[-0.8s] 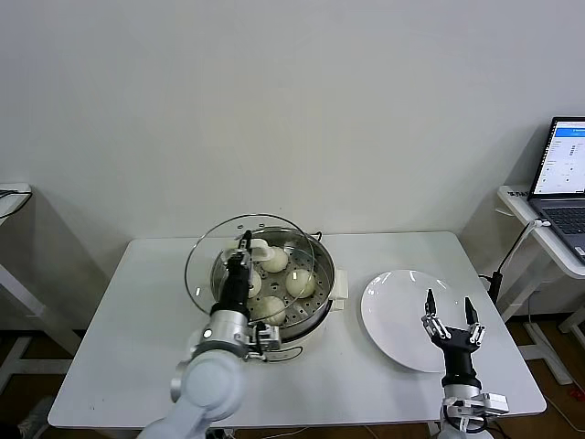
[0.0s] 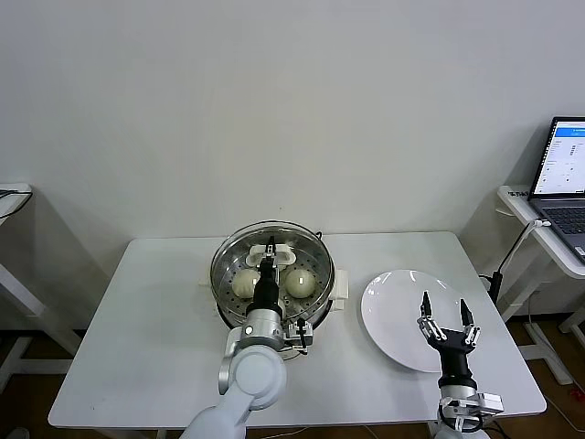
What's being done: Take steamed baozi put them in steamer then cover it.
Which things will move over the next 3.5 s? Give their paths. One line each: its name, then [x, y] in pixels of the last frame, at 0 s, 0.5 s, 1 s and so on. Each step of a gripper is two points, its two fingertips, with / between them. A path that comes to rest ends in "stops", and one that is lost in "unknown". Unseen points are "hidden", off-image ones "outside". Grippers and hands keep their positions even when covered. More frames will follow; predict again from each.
robot's left gripper: [272, 235]/[272, 239] [276, 237]/[276, 241] [277, 240]/[277, 244] [276, 242]/[276, 246] [272, 236]/[274, 252] [256, 240]/[262, 266] [187, 237]/[222, 259] [127, 269]/[173, 278]
robot's right gripper: [465, 301]/[428, 294] [463, 301]/[427, 294] [462, 300]/[425, 294] [460, 300]/[423, 294] [460, 300]/[423, 294] [459, 299]/[422, 293] [458, 296]/[421, 291] [455, 288]/[416, 284]

